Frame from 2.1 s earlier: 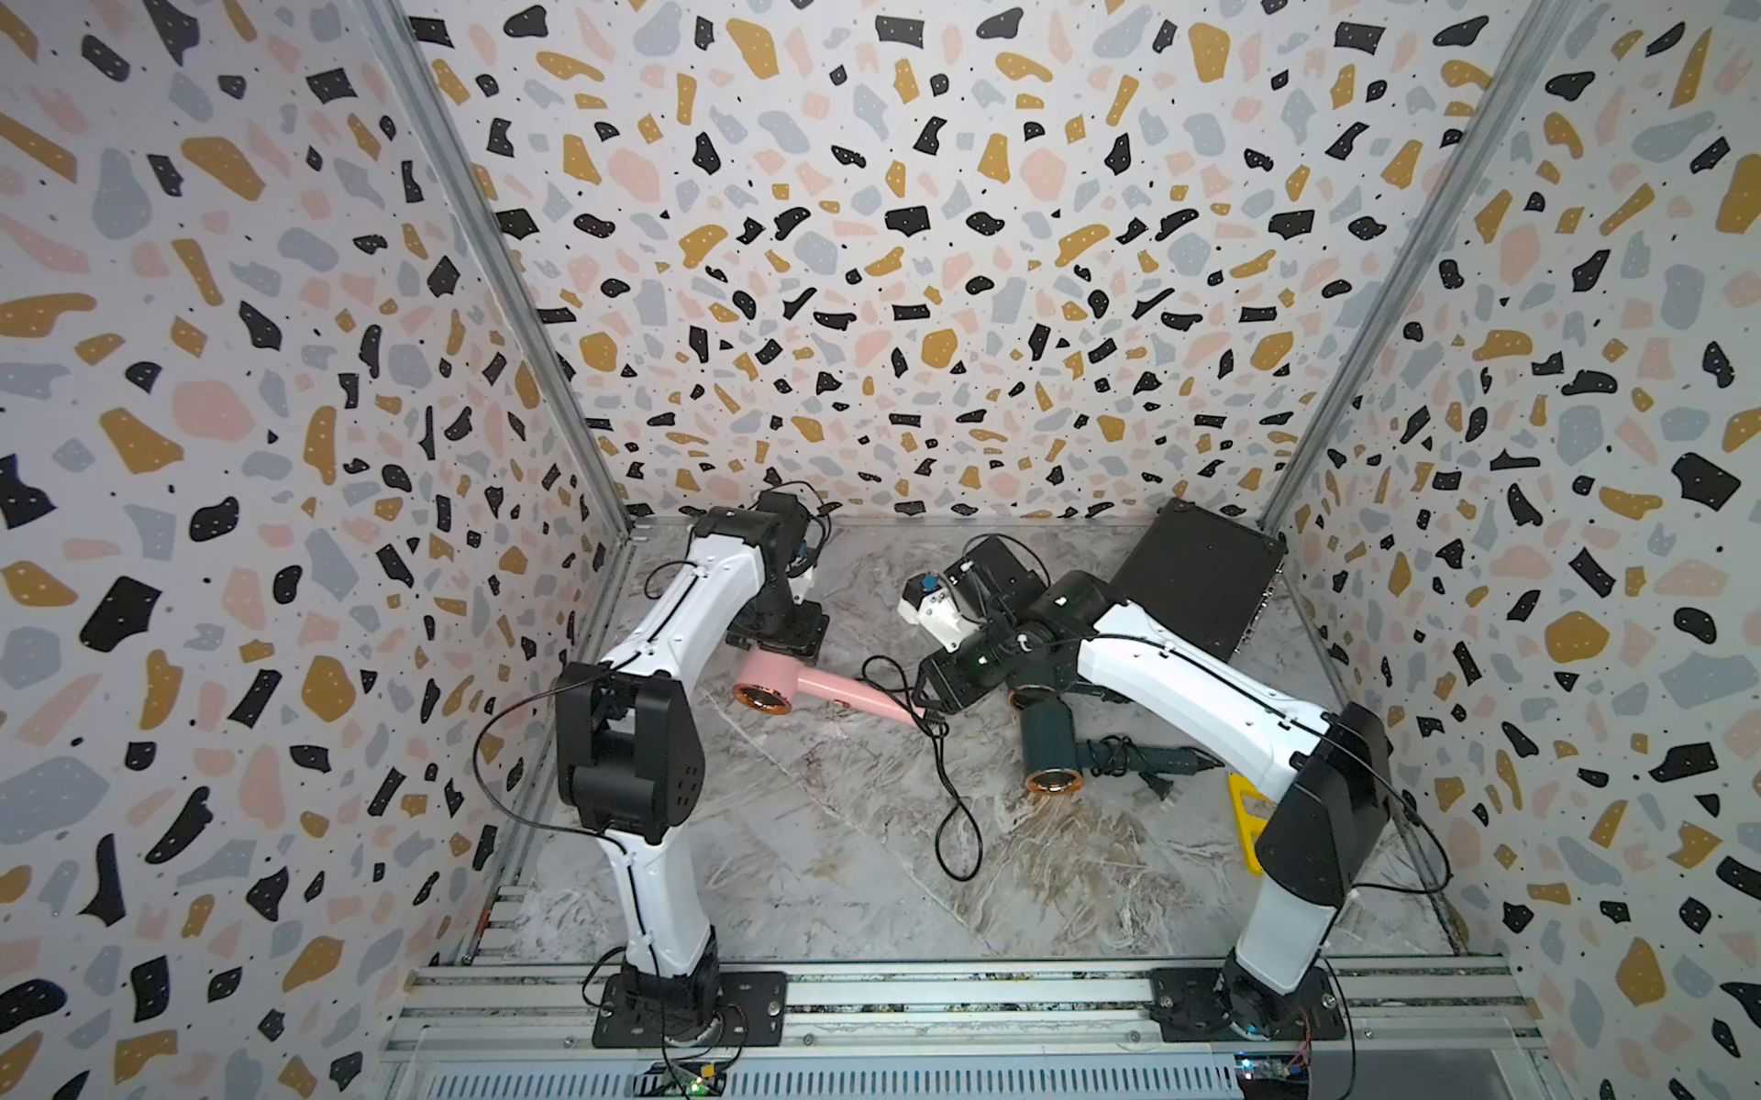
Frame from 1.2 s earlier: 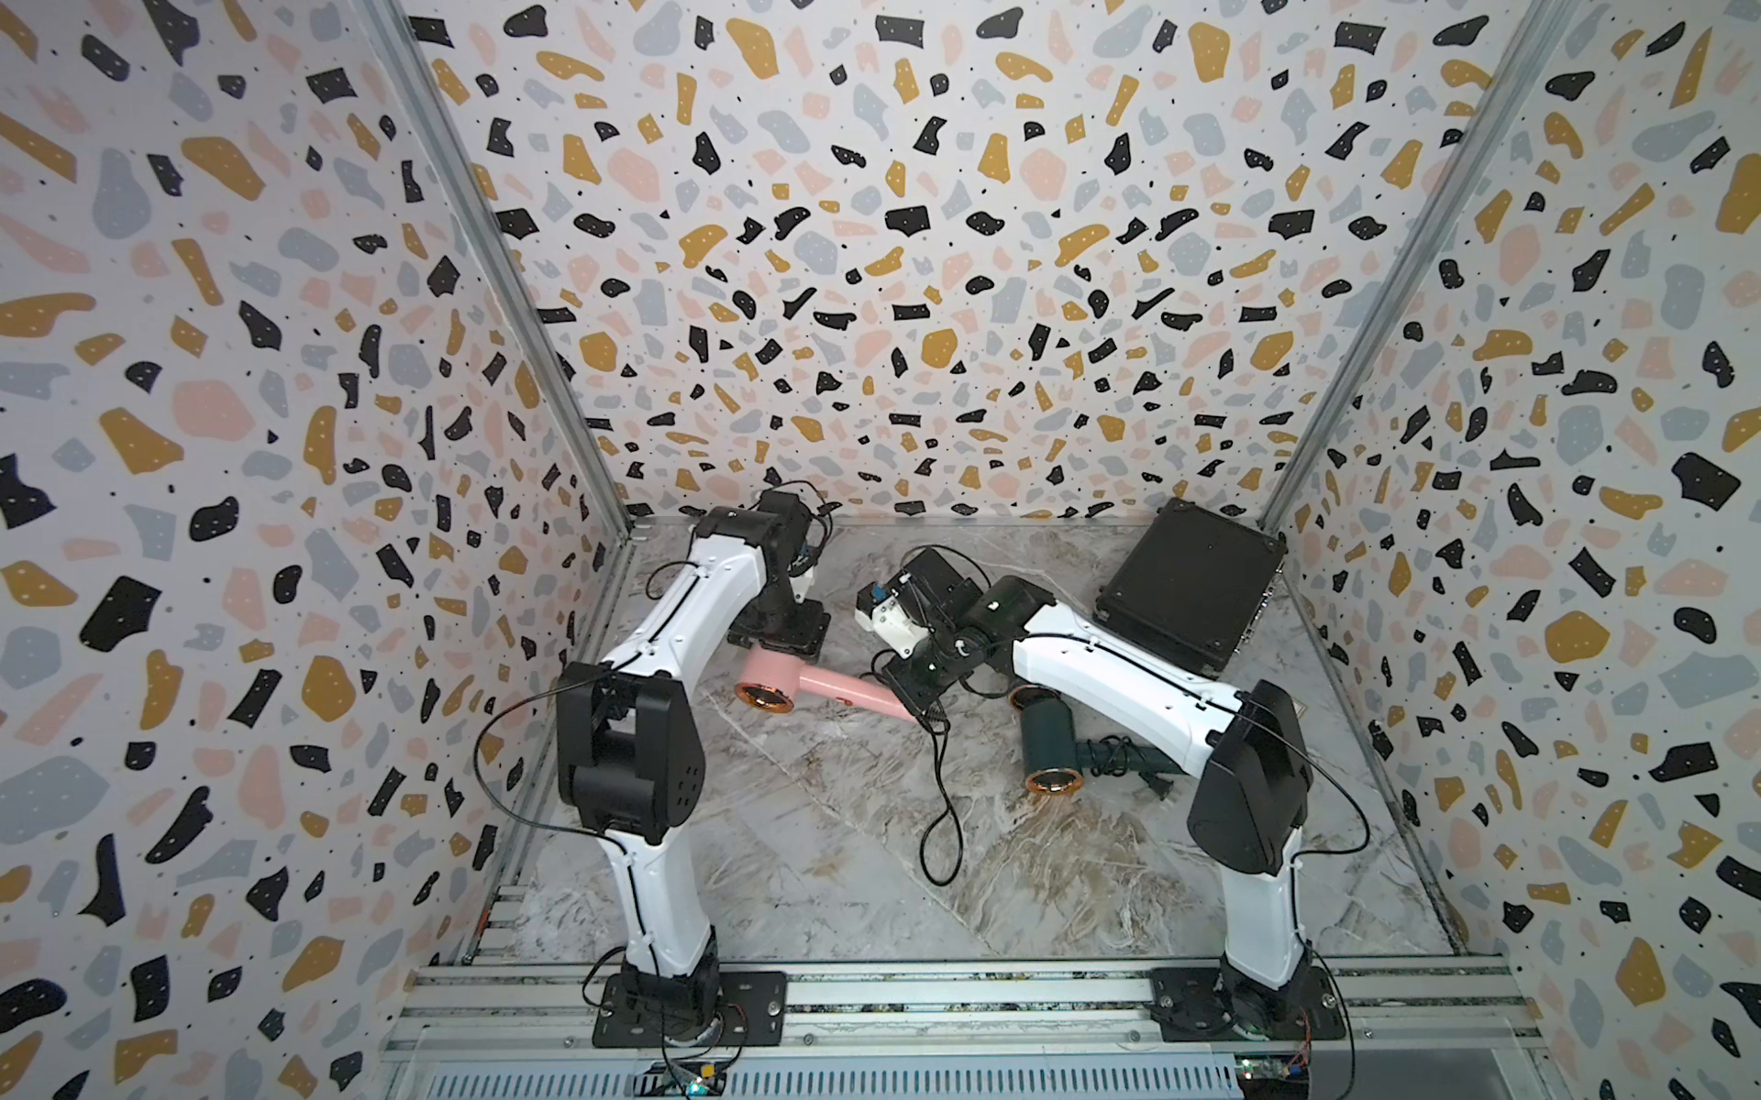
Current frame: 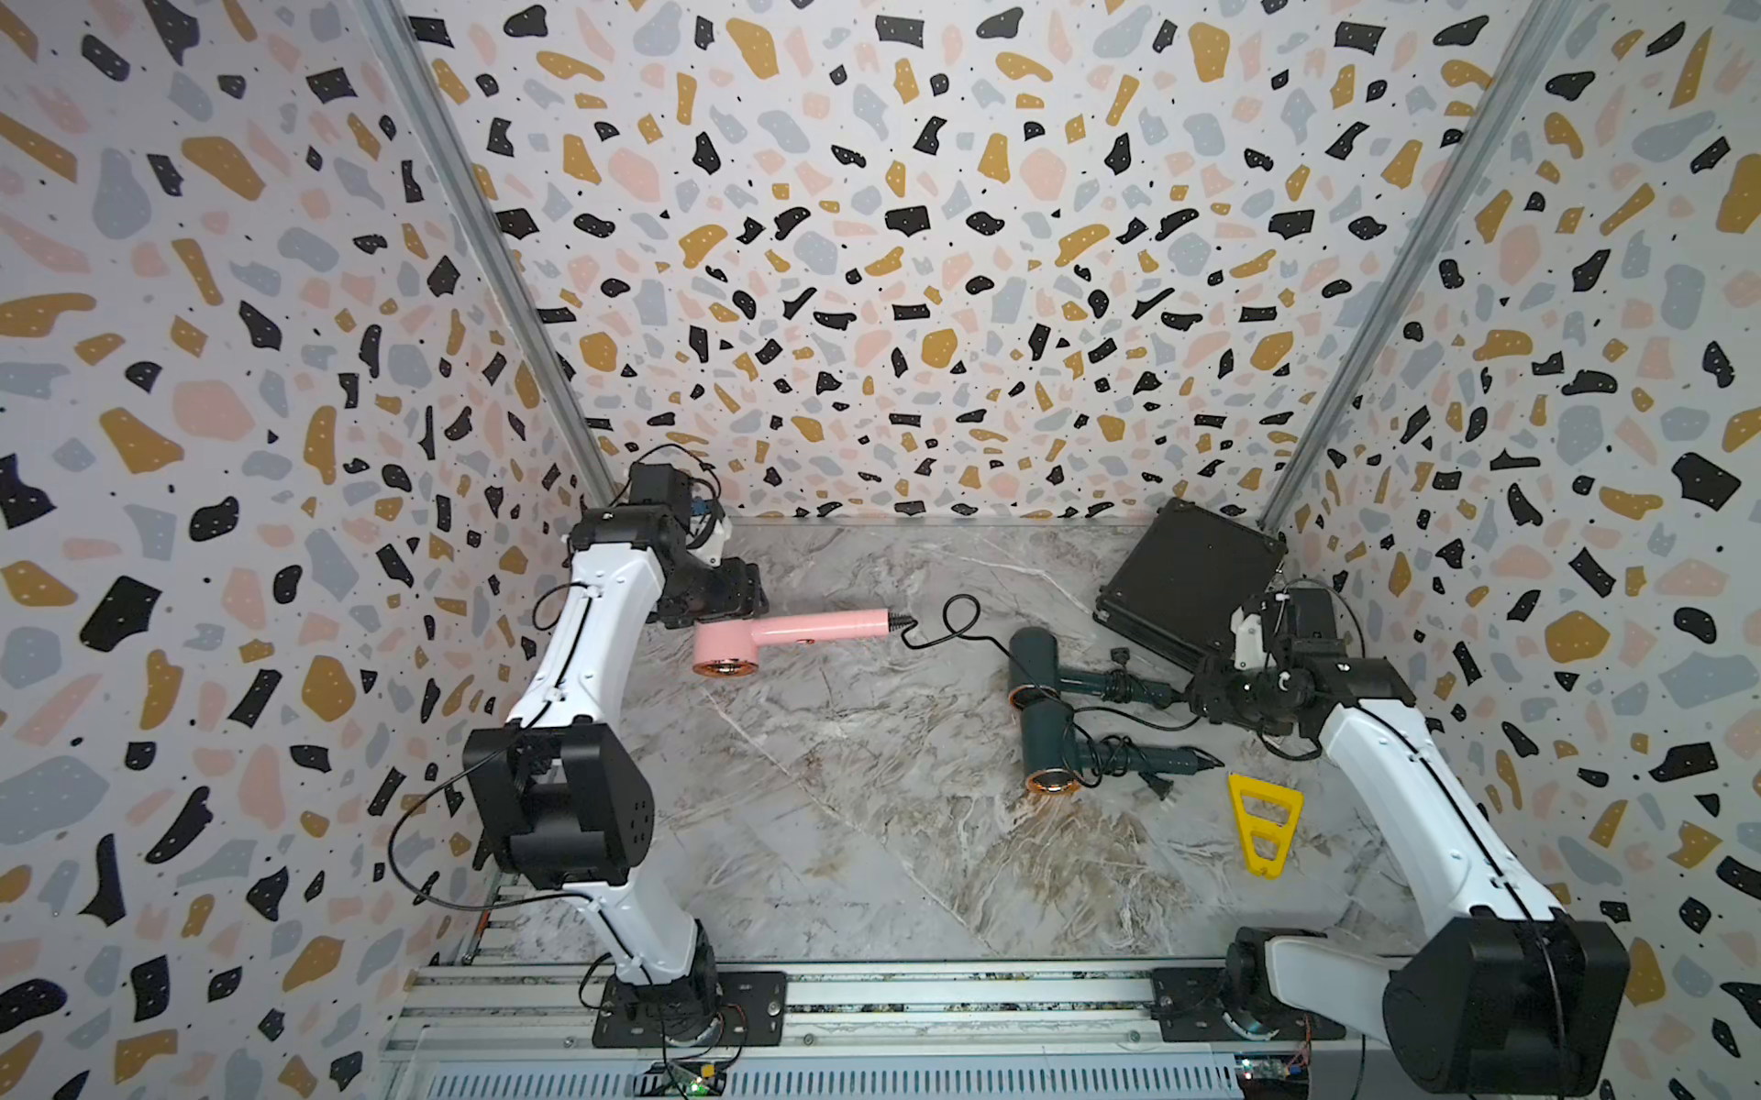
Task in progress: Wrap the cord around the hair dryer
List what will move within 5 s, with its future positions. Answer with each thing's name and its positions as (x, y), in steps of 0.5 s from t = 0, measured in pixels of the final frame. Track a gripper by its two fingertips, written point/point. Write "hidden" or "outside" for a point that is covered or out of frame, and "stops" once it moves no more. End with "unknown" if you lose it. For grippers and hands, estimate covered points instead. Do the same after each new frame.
pink hair dryer: (773, 638) (790, 624) (792, 624) (787, 614) (748, 596) (723, 601) (704, 580) (686, 560) (681, 554) (678, 552) (655, 556)
black power cord: (1024, 657) (1035, 696) (1026, 704) (1020, 687) (1031, 620) (1025, 618) (960, 626) (896, 634) (883, 620) (883, 599) (903, 580)
left gripper: (721, 624)/(765, 605) (743, 616)/(787, 597) (746, 616)/(790, 597) (742, 613)/(784, 588) (696, 615)/(732, 575) (659, 619)/(694, 572) (640, 608)/(671, 560) (620, 596)/(648, 547) (615, 593)/(643, 543) (614, 592)/(642, 541) (595, 601)/(619, 546)
right gripper: (1189, 696)/(1194, 709) (1059, 657)/(1062, 671) (977, 693)/(982, 704) (987, 693)/(993, 705) (1068, 670)/(1074, 684) (1085, 670)/(1091, 684) (1047, 693)/(1055, 705) (1009, 716)/(1020, 727) (997, 710)/(1008, 721) (998, 695)/(1009, 706) (1063, 685)/(1072, 697)

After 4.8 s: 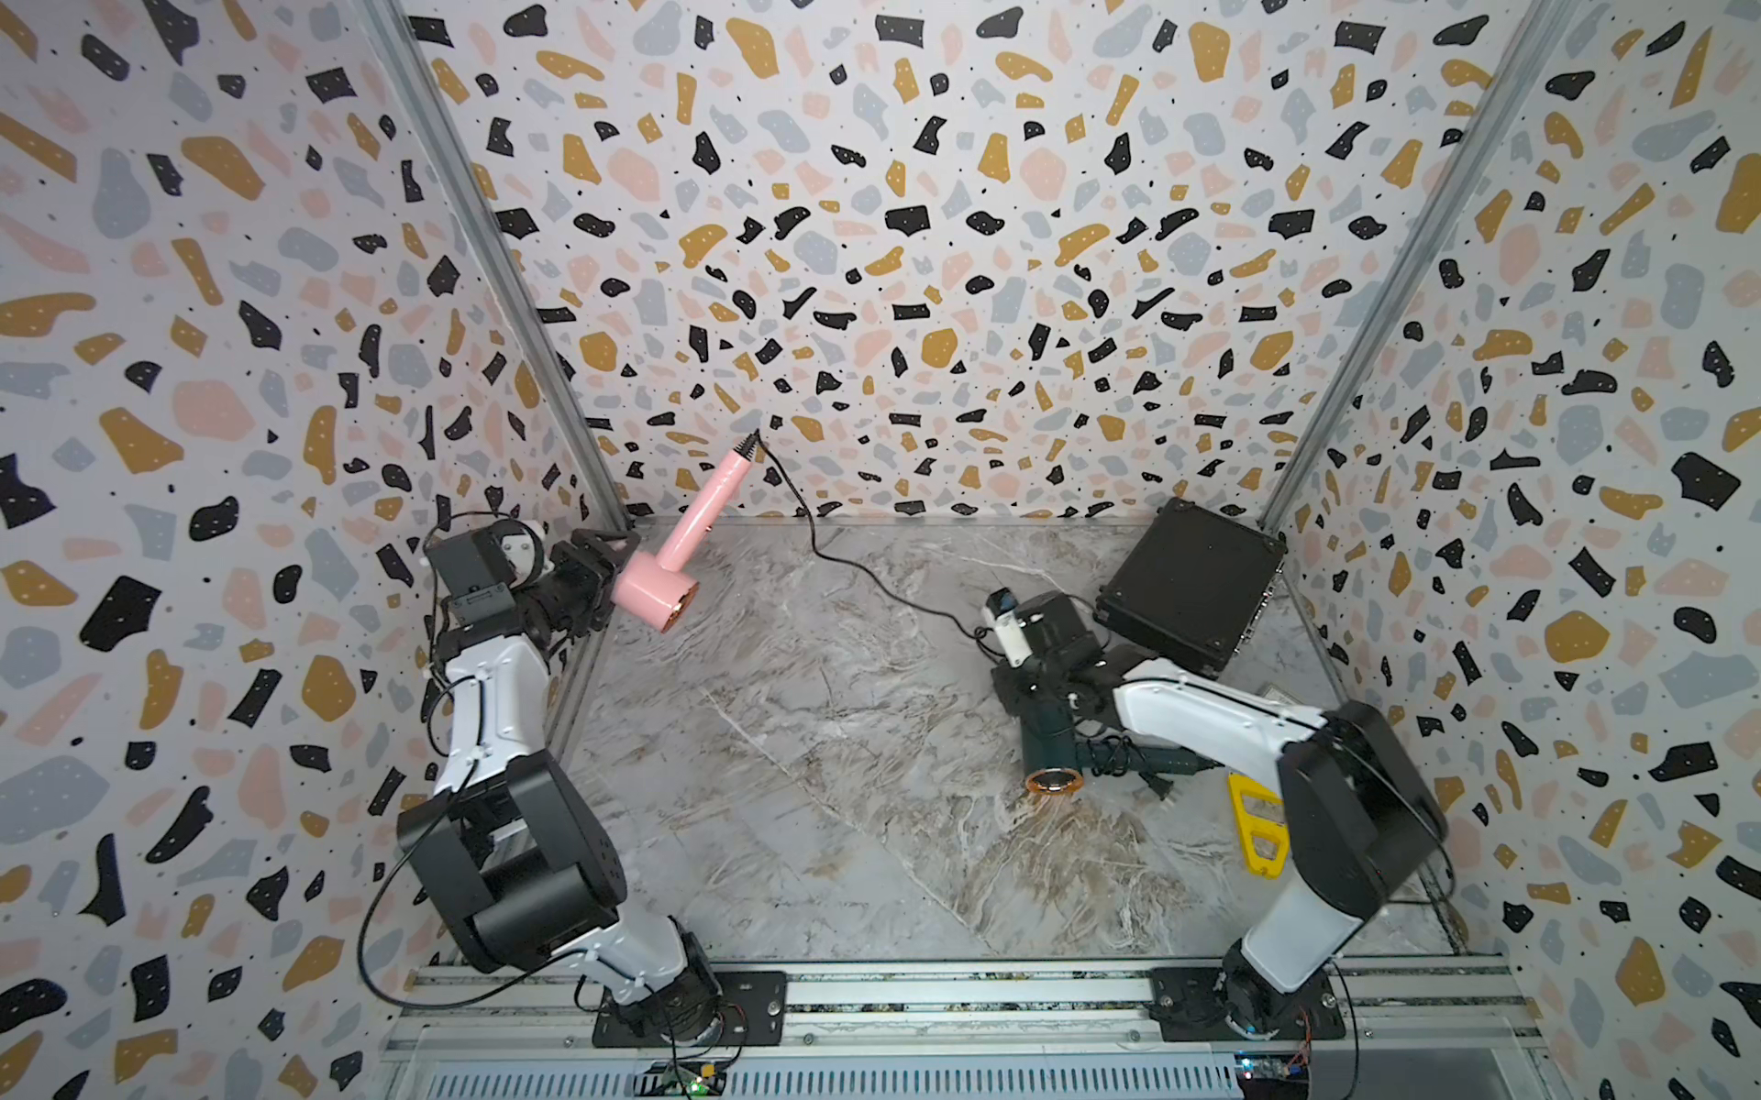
pink hair dryer: (677, 550) (611, 569) (636, 572) (770, 626) (847, 658) (876, 659) (884, 651) (902, 648) (913, 645) (919, 631) (847, 568)
black power cord: (883, 586) (944, 569) (952, 630) (948, 675) (941, 668) (951, 699) (953, 713) (954, 711) (957, 708) (963, 696) (940, 646)
left gripper: (614, 591)/(641, 539) (559, 621)/(575, 561) (578, 616)/(603, 564) (733, 626)/(753, 584) (820, 634)/(840, 602) (841, 631)/(862, 602) (846, 621)/(868, 593) (863, 618)/(885, 590) (874, 617)/(896, 589) (877, 607)/(899, 577) (790, 570)/(815, 531)
right gripper: (999, 685)/(1010, 696) (1191, 685)/(1197, 698) (1178, 690)/(1183, 704) (1056, 645)/(1063, 657) (1014, 595)/(1023, 606) (1063, 601)/(1071, 612) (1057, 643)/(1063, 656) (983, 615)/(989, 627) (923, 606)/(928, 617) (925, 637)/(930, 648) (947, 666)/(954, 677)

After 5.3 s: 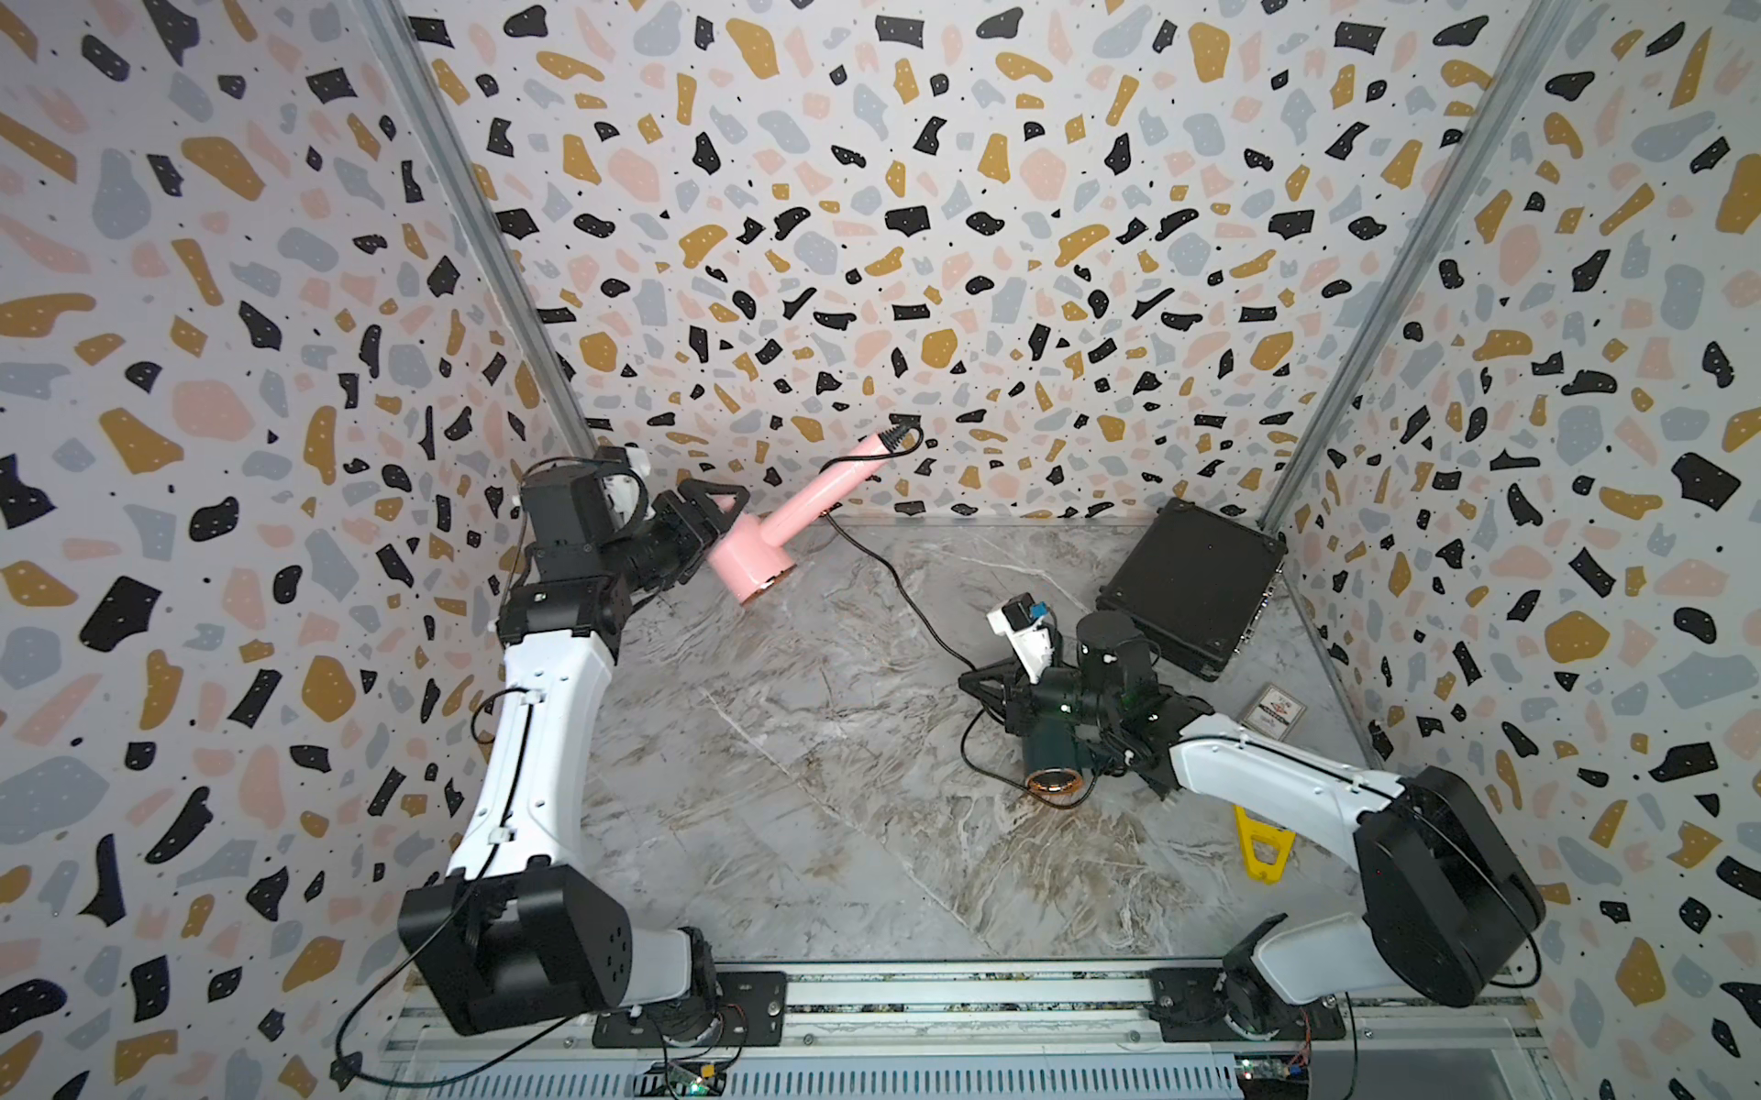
pink hair dryer: (787, 522) (769, 570) (768, 624) (837, 672) (876, 602) (855, 580) stops
black power cord: (919, 611) (928, 623) (933, 636) (935, 646) (971, 636) (944, 643) (935, 653) (933, 645) (931, 639) (928, 634) (925, 626)
left gripper: (721, 544)/(748, 498) (712, 583)/(742, 547) (724, 623)/(755, 595) (807, 649)/(829, 618) (828, 590)/(850, 555) (805, 571)/(827, 533) stops
right gripper: (957, 679)/(966, 690) (973, 662)/(981, 673) (980, 637)/(988, 648) (965, 591)/(972, 602) (985, 617)/(991, 628) (956, 689)/(964, 700) (983, 762)/(992, 773) (982, 802)/(995, 814) (981, 791)/(993, 802) stops

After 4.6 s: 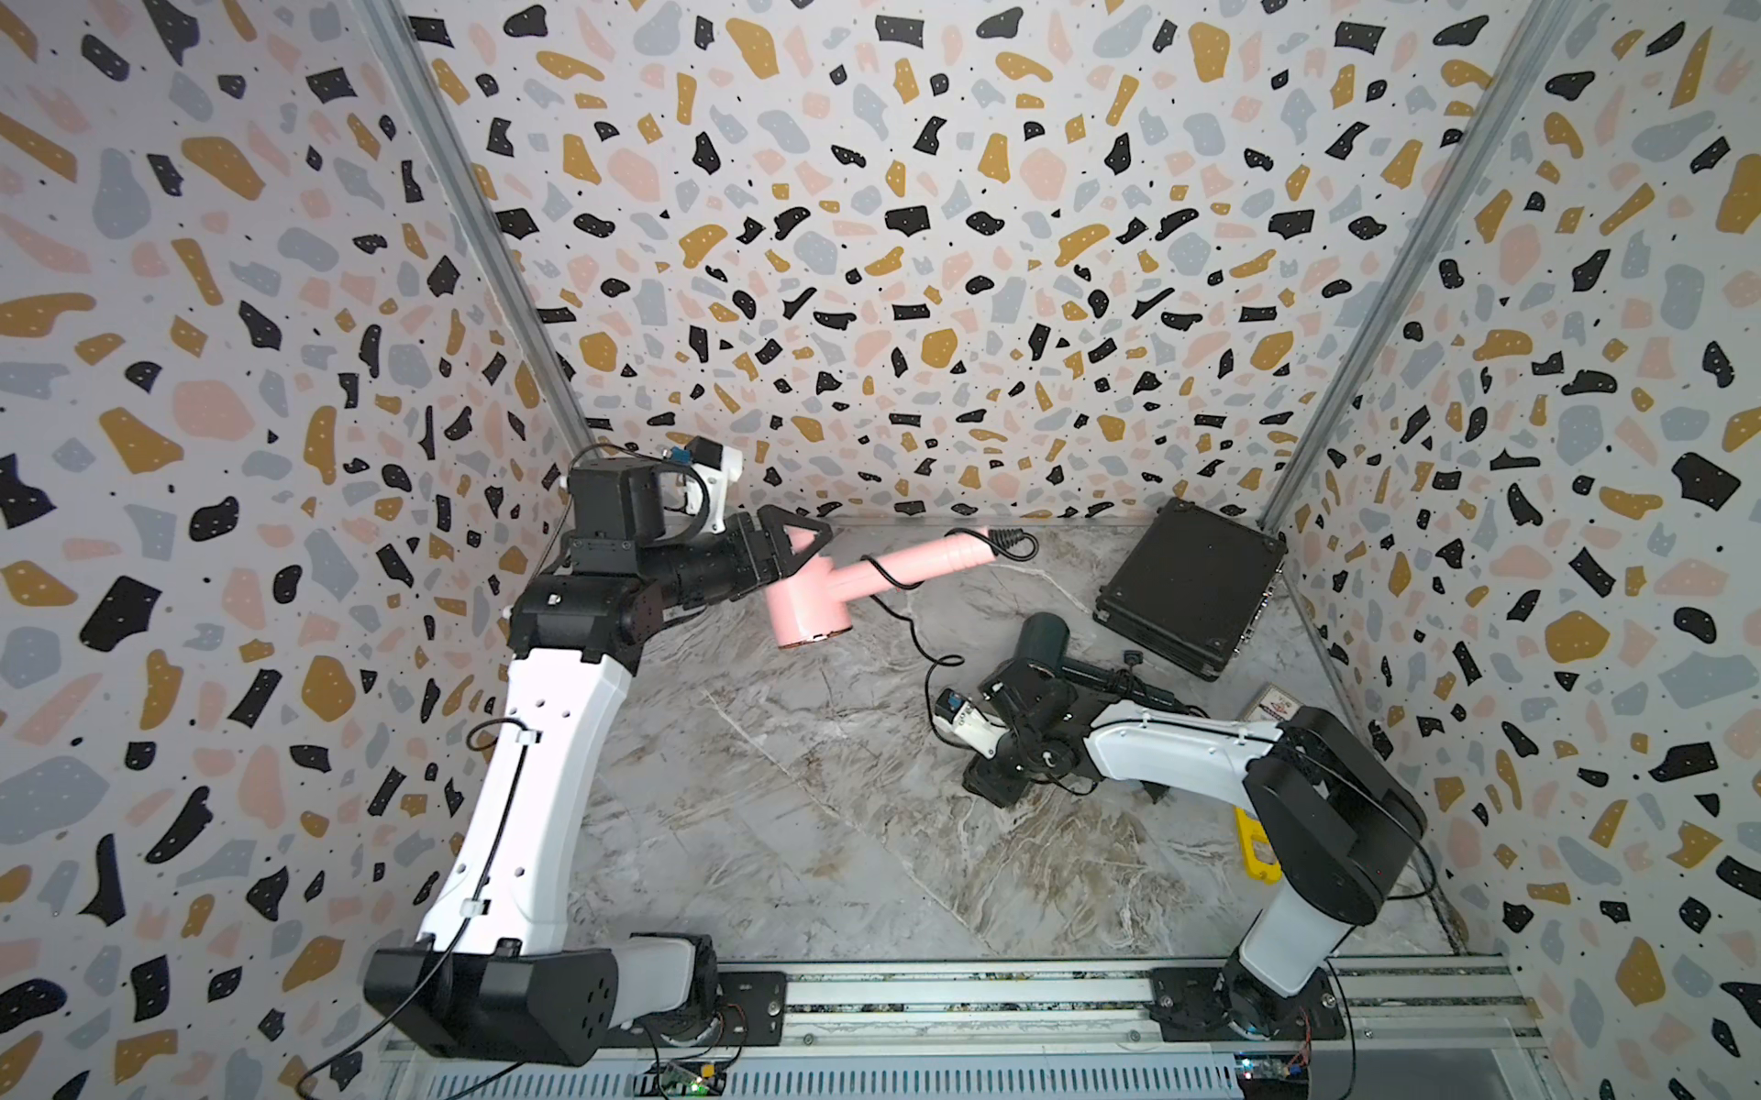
pink hair dryer: (858, 583) (850, 577) (845, 575) (845, 577) (801, 597) (795, 671) (849, 688) (844, 647) (823, 638) (828, 686) (867, 652)
black power cord: (927, 632) (925, 624) (919, 621) (919, 619) (886, 616) (905, 654) (905, 630) (915, 603) (890, 626) (908, 669) (922, 629)
left gripper: (809, 569)/(831, 531) (801, 564)/(823, 525) (795, 564)/(817, 525) (795, 566)/(817, 528) (748, 594)/(773, 555) (765, 652)/(787, 621) (816, 669)/(835, 641) (801, 631)/(825, 598) (769, 636)/(801, 603) (798, 668)/(823, 640) (828, 639)/(850, 611)
right gripper: (963, 778)/(977, 792) (980, 781)/(993, 795) (966, 754)/(980, 767) (960, 762)/(974, 775) (980, 767)/(993, 781) (982, 687)/(993, 698) (982, 641)/(993, 652) (1011, 640)/(1022, 651) (980, 722)/(991, 733) (970, 655)/(981, 666) (1016, 617)/(1027, 628)

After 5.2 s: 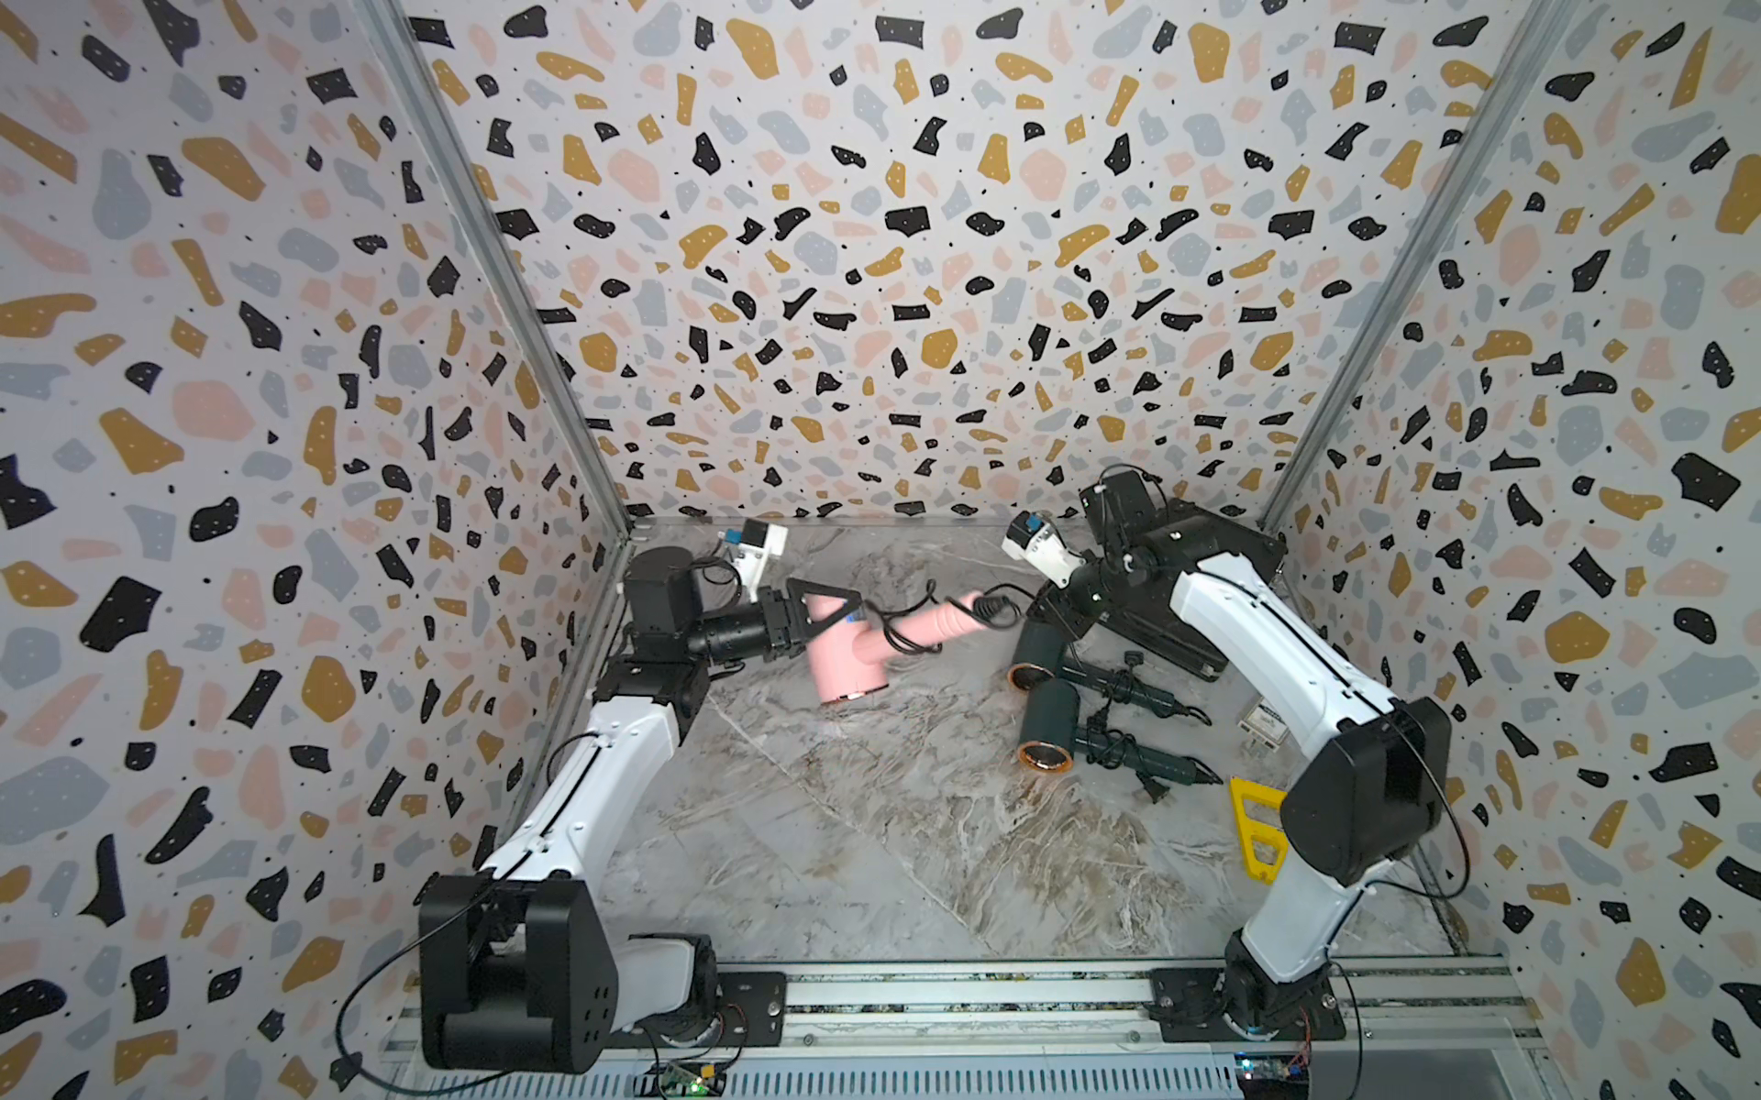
pink hair dryer: (883, 638) (812, 539) (790, 613) (779, 671) (863, 710) (877, 649) (855, 593) (854, 597) (859, 595) (866, 592) (875, 586)
black power cord: (927, 613) (891, 580) (883, 641) (889, 654) (924, 668) (934, 635) (949, 611) (954, 634) (941, 632) (934, 625) (933, 616)
left gripper: (839, 627)/(861, 599) (754, 564)/(779, 520) (726, 638)/(757, 602) (721, 676)/(768, 660) (832, 690)/(859, 667) (836, 631)/(860, 601) (804, 587)/(826, 552) (802, 586)/(824, 550) (807, 584)/(829, 549) (816, 581)/(838, 545) (823, 575)/(845, 539)
right gripper: (1035, 602)/(1046, 613) (1021, 709)/(1032, 720) (1021, 737)/(1035, 751) (1007, 674)/(1018, 685) (1011, 635)/(1022, 646) (1002, 658)/(1012, 669) (997, 701)/(1005, 712) (985, 745)/(994, 756) (962, 771)/(973, 782) (939, 765)/(950, 776) (922, 756)/(933, 767)

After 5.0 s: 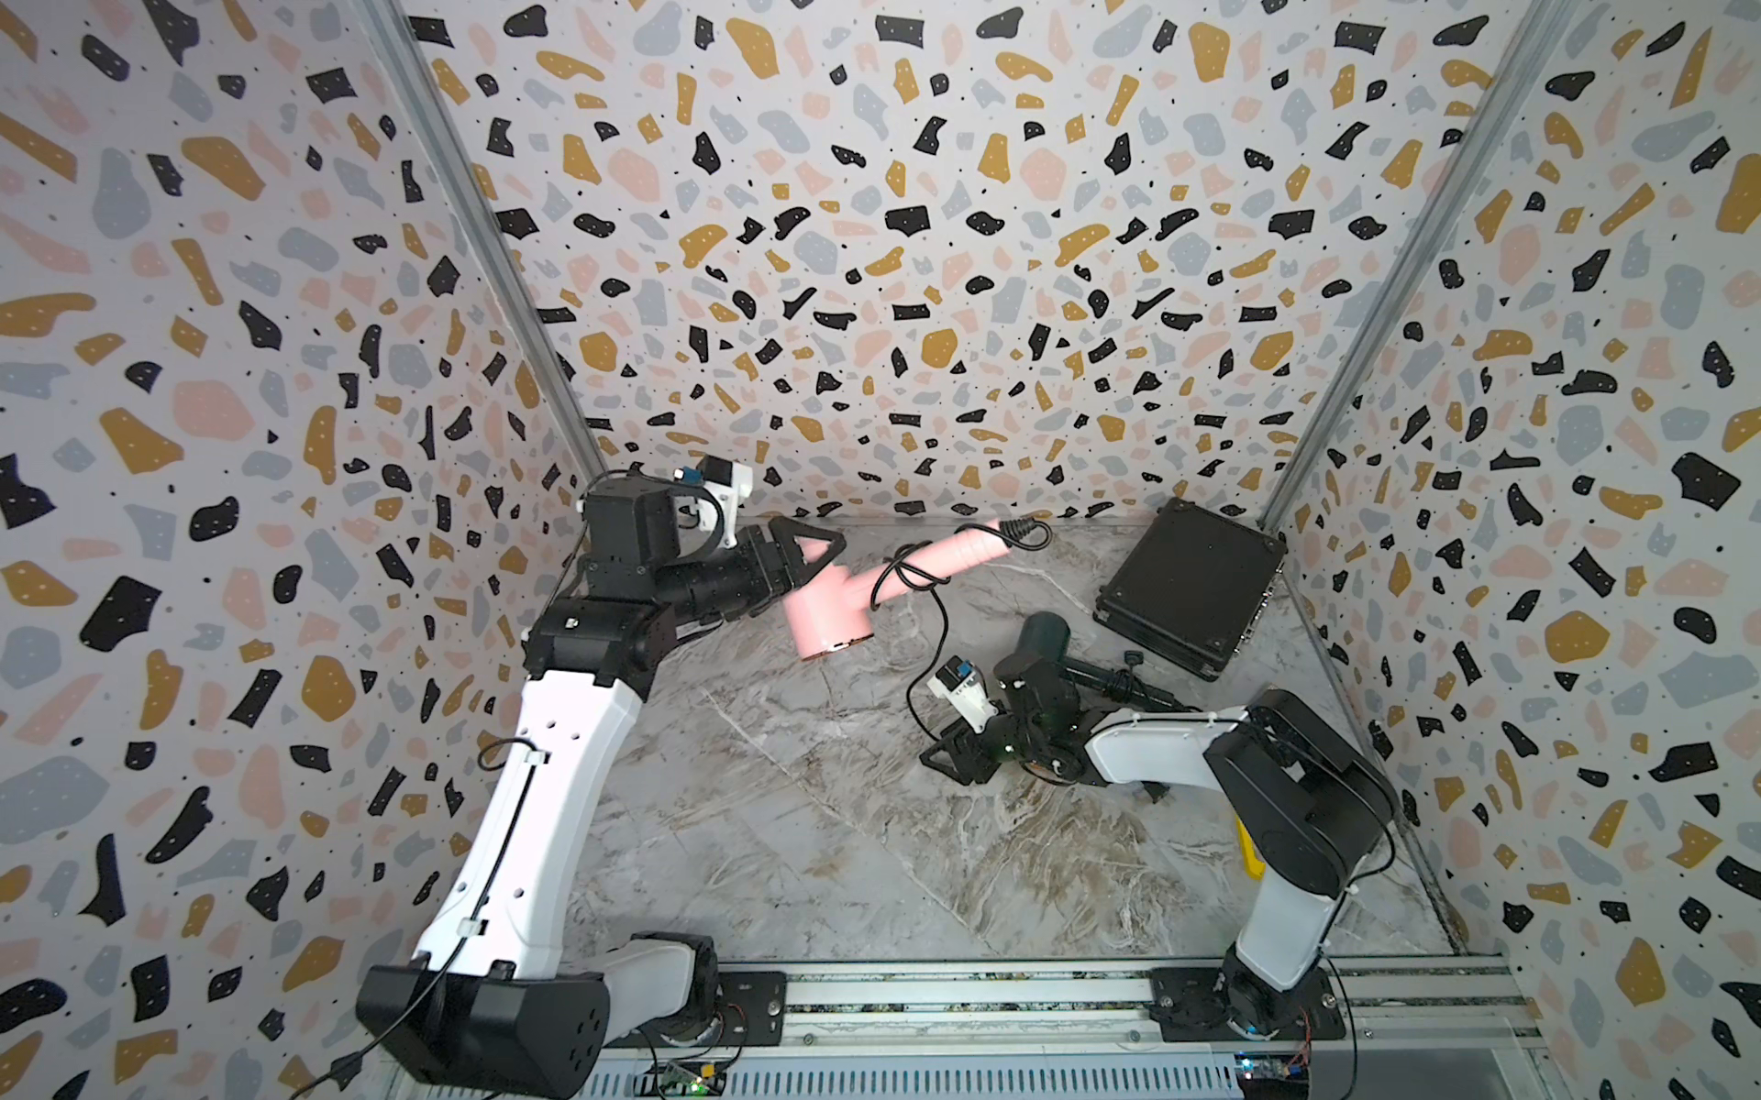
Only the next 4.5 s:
pink hair dryer: (875, 586) (878, 580) (870, 594) (819, 619) (809, 653) (838, 690) (903, 742) (919, 668) (889, 674) (872, 687)
black power cord: (933, 616) (933, 608) (960, 611) (926, 627) (899, 636) (910, 654) (970, 687) (966, 643) (955, 671) (935, 690)
left gripper: (823, 575)/(845, 539) (828, 572)/(850, 536) (817, 586)/(842, 550) (762, 625)/(805, 600) (758, 657)/(802, 641) (790, 687)/(831, 673) (870, 719)/(897, 692) (875, 657)/(900, 630) (845, 665)/(875, 632) (817, 685)/(848, 654)
right gripper: (922, 756)/(933, 767) (922, 740)/(938, 759) (957, 756)/(974, 773) (987, 742)/(1004, 759) (985, 654)/(999, 668) (982, 589)/(995, 603) (1005, 550)/(1016, 564) (1024, 621)/(1035, 635) (1013, 718)/(1026, 734) (1001, 764)/(1018, 781)

